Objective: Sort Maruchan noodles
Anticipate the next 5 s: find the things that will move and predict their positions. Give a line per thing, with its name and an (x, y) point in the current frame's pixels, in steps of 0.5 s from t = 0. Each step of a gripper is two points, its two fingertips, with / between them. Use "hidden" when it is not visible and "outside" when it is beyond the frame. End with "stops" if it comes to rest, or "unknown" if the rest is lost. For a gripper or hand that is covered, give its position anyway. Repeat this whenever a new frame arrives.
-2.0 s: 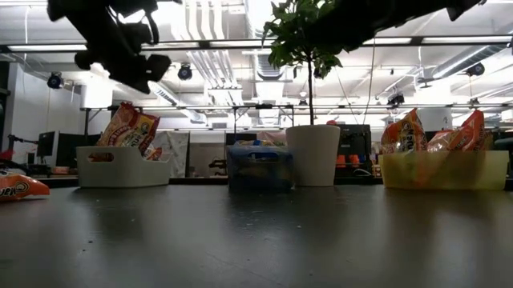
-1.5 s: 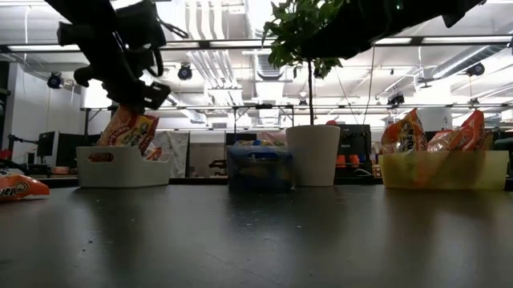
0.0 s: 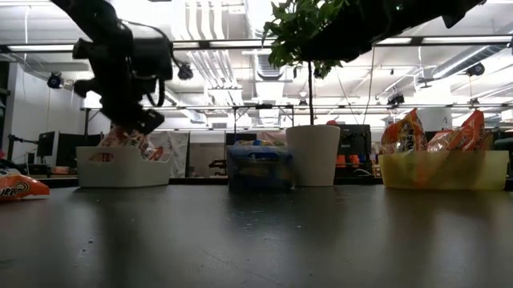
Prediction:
orange chicken ramen packet: (10, 186) (10, 186) (9, 186) (7, 186) (5, 185) (40, 185) (220, 184) (304, 184) (313, 184) stops
left gripper: (127, 134)/(131, 134) (125, 142)/(129, 142) (134, 116)/(137, 116) (86, 138)/(88, 138) (38, 160)/(39, 160) (26, 170)/(27, 169) (158, 129)/(161, 128) (229, 127)/(232, 126) (262, 146)/(265, 146) (290, 161)/(292, 161) (289, 167)/(291, 169)
right gripper: (300, 50)/(301, 53) (301, 52)/(302, 55) (302, 53)/(303, 56) (302, 55)/(304, 59) (303, 57)/(305, 61) (304, 60)/(305, 63) (304, 61)/(306, 64) (318, 77)/(320, 88) (344, 108)/(351, 126) (364, 136)/(378, 157) (346, 140)/(366, 161)

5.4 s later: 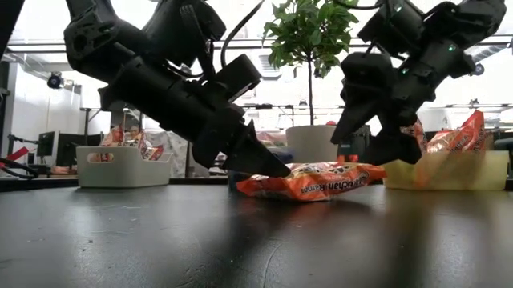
orange chicken ramen packet: (311, 182) (308, 176) (306, 171) (303, 166) (309, 158) (321, 144) (356, 99) (400, 81) (435, 85) (481, 143) (491, 158)
left gripper: (288, 173)/(289, 174) (282, 180)/(284, 182) (277, 187)/(278, 189) (271, 194)/(273, 196) (248, 175)/(248, 178) (229, 161)/(228, 164) (226, 164)/(226, 166) (225, 164)/(225, 166) (227, 161)/(227, 164) (227, 159)/(227, 161) (226, 165)/(226, 167)
right gripper: (333, 142)/(358, 164) (317, 147)/(343, 168) (302, 151)/(329, 173) (286, 155)/(314, 177) (297, 147)/(319, 164) (313, 132)/(328, 144) (347, 94)/(359, 96) (391, 77)/(401, 76) (424, 71)/(442, 71) (427, 74)/(443, 81) (459, 96)/(473, 99)

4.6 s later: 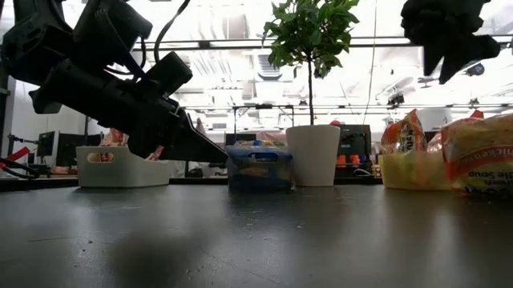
orange chicken ramen packet: (491, 158) (491, 158) (491, 158) (487, 155) (469, 110) (426, 56) (413, 51) (420, 80) (424, 104) (422, 119) (420, 135)
left gripper: (227, 158)/(227, 161) (226, 166)/(226, 169) (226, 171)/(226, 174) stops
right gripper: (426, 75)/(442, 83) (468, 101)/(481, 103) (487, 133)/(497, 128) (477, 137)/(481, 132) (445, 93)/(450, 90) (408, 41)/(414, 39) (397, 40)/(403, 38) (404, 71)/(409, 70) (406, 96)/(411, 96) (401, 113)/(406, 113) (397, 129)/(401, 129)

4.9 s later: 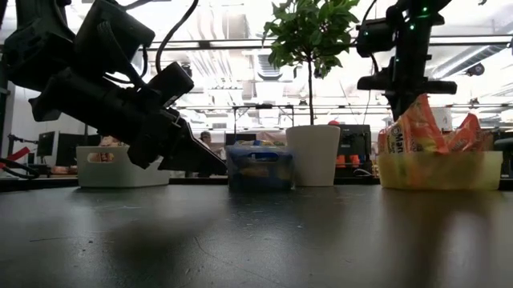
orange chicken ramen packet: (420, 132) (420, 143) (421, 144) (426, 142) (429, 143) stops
right gripper: (397, 126)/(402, 126) (396, 138)/(401, 138) (394, 140)/(400, 140) (401, 129)/(414, 130) (409, 133)/(425, 133) (412, 142)/(427, 142) (412, 129)/(429, 129) (406, 105)/(423, 105) (407, 75)/(426, 80) (456, 46)/(481, 57) outside

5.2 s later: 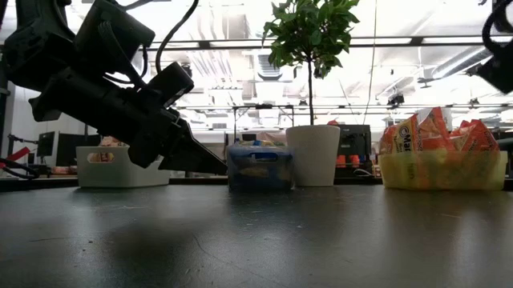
blue noodle packet: hidden (425, 194) (339, 192) (339, 192) (339, 192) (337, 190) (322, 186) (320, 181) (315, 178) (305, 160) (287, 134)
left gripper: (228, 171)/(228, 174) (228, 170)/(228, 173) (223, 82)/(223, 89) (272, 82)/(270, 90) (297, 168)/(297, 172) (296, 186)/(296, 190) (294, 186)/(294, 190) (295, 186)/(295, 190) (296, 172)/(296, 176) (263, 109)/(262, 114) (227, 60)/(225, 65)
right gripper: outside (426, 130)/(430, 130) (389, 108)/(394, 108) (406, 125)/(414, 126) (414, 132)/(426, 164) (371, 160)/(398, 186) (321, 157)/(351, 190) (317, 162)/(338, 187) (313, 164)/(331, 181) (308, 144)/(325, 160) (291, 120)/(305, 133)

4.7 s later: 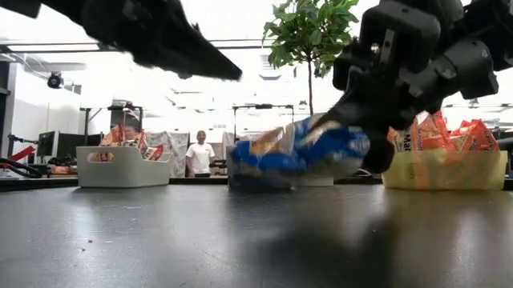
blue noodle packet: (300, 149) (279, 123) (259, 98) (238, 73) (244, 125) (251, 140) (254, 140) (254, 140) (254, 143) (254, 146) (253, 148)
left gripper: (240, 74)/(239, 78) (217, 51)/(216, 56) (194, 29)/(193, 33) (171, 6)/(171, 10) (155, 3)/(155, 7) (151, 4)/(151, 8) (151, 4)/(151, 8) (151, 4)/(151, 8) (151, 4)/(151, 8) (150, 5)/(150, 9) (148, 6)/(148, 10)
right gripper: (306, 131)/(322, 147) (281, 112)/(294, 124) (255, 93)/(266, 101) (230, 74)/(237, 78) (235, 122)/(243, 125) (244, 136)/(252, 138) (249, 125)/(262, 122) (248, 115)/(257, 113) (255, 131)/(261, 131) (250, 139)/(257, 139) (243, 142)/(249, 143)

